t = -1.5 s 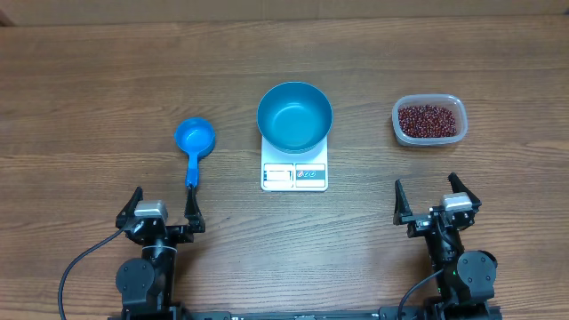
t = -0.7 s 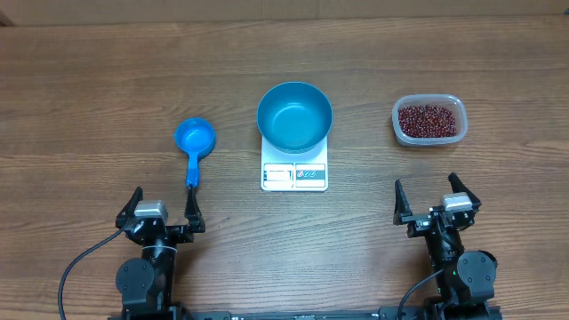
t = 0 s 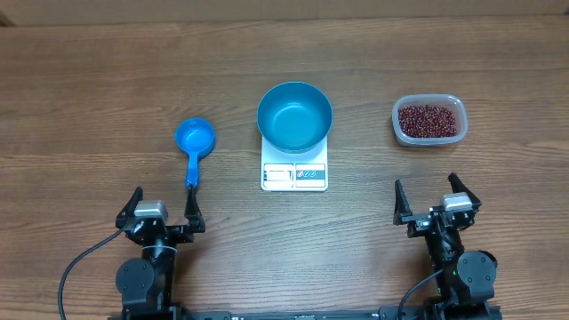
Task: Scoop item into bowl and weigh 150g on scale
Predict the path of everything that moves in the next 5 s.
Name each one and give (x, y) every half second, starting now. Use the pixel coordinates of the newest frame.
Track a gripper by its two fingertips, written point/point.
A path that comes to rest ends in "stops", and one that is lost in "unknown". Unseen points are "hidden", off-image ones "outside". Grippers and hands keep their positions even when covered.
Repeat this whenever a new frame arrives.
robot's left gripper: (143, 189)/(191, 186) (143, 189)/(191, 186) (143, 189)/(191, 186) (143, 189)/(191, 186) (143, 189)/(191, 186) (143, 189)/(190, 186) (143, 189)/(191, 186) (143, 194)/(191, 191) (127, 189)/(180, 185) (118, 155)/(173, 153) (136, 149)/(184, 147)

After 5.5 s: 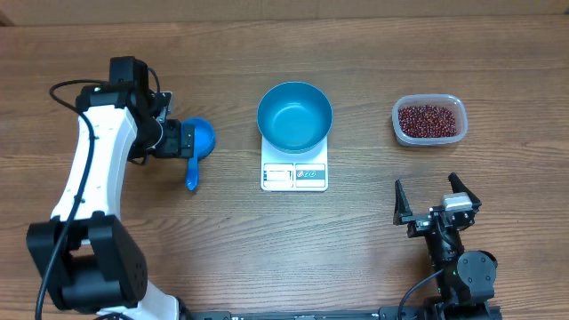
robot's left gripper: (149, 153)/(192, 151) (154, 147)/(195, 145) (156, 140)/(196, 138) (162, 144)/(200, 142) (164, 141)/(197, 139) (160, 141)/(196, 140) (159, 140)/(197, 139) (160, 142)/(197, 141) (161, 143)/(196, 142) (169, 144)/(188, 143) (175, 143)/(182, 143)

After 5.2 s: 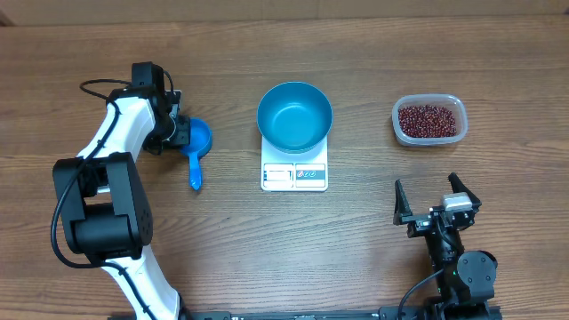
blue plastic scoop: (193, 145) (191, 149) (189, 137) (186, 121) (183, 106) (203, 126) (237, 139) (248, 142) stops
robot's left gripper: (176, 143)/(182, 143) (179, 143)/(179, 143) (179, 147)/(179, 147) (167, 115)/(167, 115) (163, 110)/(163, 110) (184, 140)/(185, 140) (216, 157)/(216, 157) (223, 157)/(223, 157) stops
robot's right gripper: (400, 182)/(450, 175) (400, 182)/(450, 175) (400, 182)/(450, 175) (400, 182)/(450, 175) (400, 182)/(450, 175) (400, 182)/(450, 175) (400, 182)/(450, 175) (400, 182)/(450, 175) (400, 181)/(450, 174) (425, 177)/(476, 173) (437, 162)/(483, 165)

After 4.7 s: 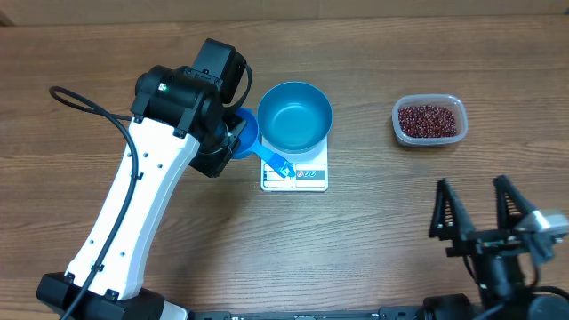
blue plastic scoop: (248, 140) (247, 137) (248, 134) (259, 121) (268, 119) (276, 120) (278, 119) (282, 116) (289, 120) stops
robot's left gripper: (224, 155)/(224, 155) (224, 155)/(224, 155) (227, 155)/(227, 155) (244, 144)/(244, 144) (252, 142)/(252, 142) (260, 146)/(260, 146) (260, 146)/(260, 146) (262, 140)/(262, 140) (273, 146)/(273, 146) stops
robot's right gripper: (446, 180)/(499, 177) (397, 144)/(434, 146) (348, 114)/(366, 125) (337, 106)/(346, 124) (318, 108)/(327, 126) (307, 113)/(316, 126) (307, 113)/(316, 127) (307, 115)/(317, 129) (308, 116)/(316, 126) (311, 118)/(315, 122) (313, 119)/(314, 120)

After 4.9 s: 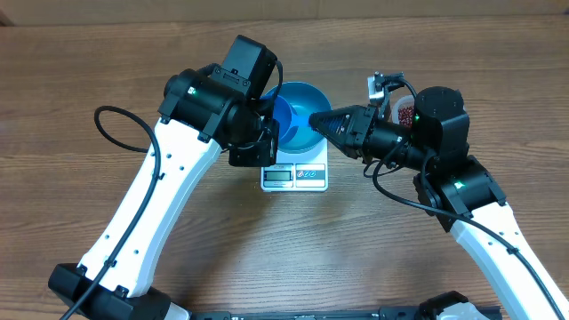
blue plastic scoop: (288, 120) (288, 119) (288, 120) (289, 120) (290, 121) (292, 122) (294, 124) (294, 124) (294, 124) (295, 123) (303, 121)
robot's left gripper: (274, 147)/(274, 146) (274, 146)/(274, 145) (274, 146)/(274, 146) (274, 147)/(274, 146) (275, 147)/(275, 147) (280, 150)/(280, 149) (280, 149)/(280, 149) (280, 149)/(280, 149) (278, 164)/(279, 133) (279, 167)/(285, 116) (279, 152)/(297, 104)

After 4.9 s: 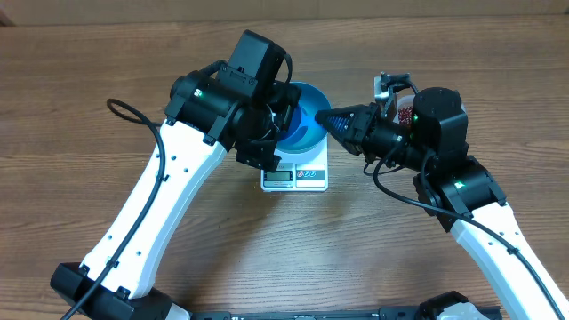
blue plastic scoop: (298, 122) (317, 118) (336, 114) (403, 106) hidden hidden (446, 105) (446, 104) hidden hidden hidden
robot's left gripper: (279, 157)/(293, 108) (278, 136)/(306, 93) (259, 118)/(305, 91) (252, 109)/(305, 111) stops
robot's right gripper: (319, 117)/(319, 117) (327, 118)/(327, 118) (350, 115)/(350, 115) (410, 105)/(410, 106) (462, 102)/(462, 102) (449, 103)/(449, 103) (451, 100)/(451, 100) (452, 100)/(452, 100) (450, 101)/(450, 101) (441, 109)/(441, 109) (432, 113)/(432, 113)

